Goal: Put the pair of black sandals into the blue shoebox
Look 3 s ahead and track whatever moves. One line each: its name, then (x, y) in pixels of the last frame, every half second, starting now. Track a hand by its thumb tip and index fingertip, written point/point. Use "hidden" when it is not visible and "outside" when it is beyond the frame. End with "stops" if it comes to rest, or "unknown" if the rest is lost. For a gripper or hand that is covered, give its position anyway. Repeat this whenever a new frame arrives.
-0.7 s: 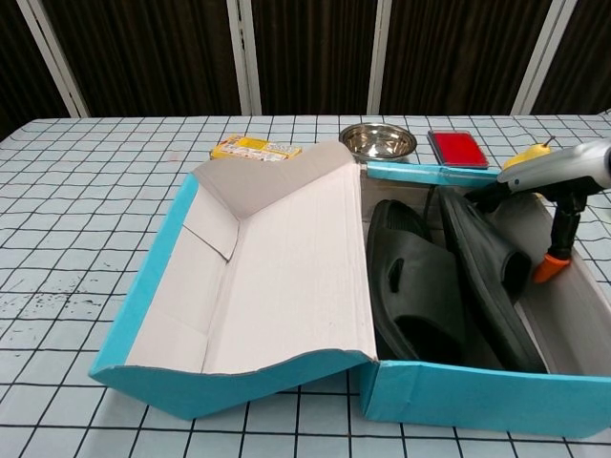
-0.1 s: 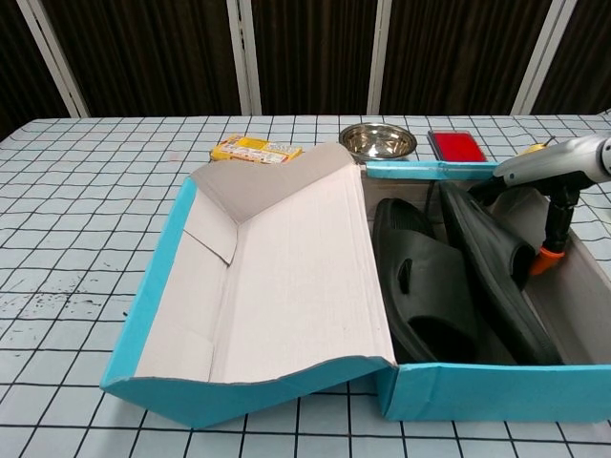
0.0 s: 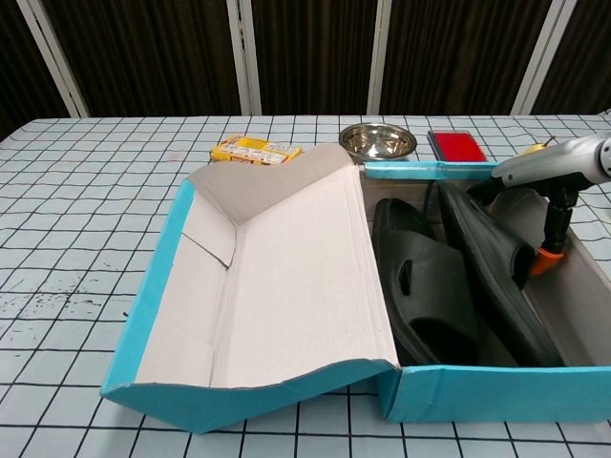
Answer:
blue shoebox: (381, 287) (389, 284) (399, 281) (406, 280) stops
black sandal: (496, 274) (507, 270) (517, 269) (522, 270) stops
black sandal: (429, 287) (437, 285) (447, 283) (453, 281) stops
five-fingered robot hand: (531, 274)/(466, 201) (548, 267)/(477, 199) (569, 257)/(491, 200) (589, 230)/(506, 185) (604, 163)/(524, 112) outside outside

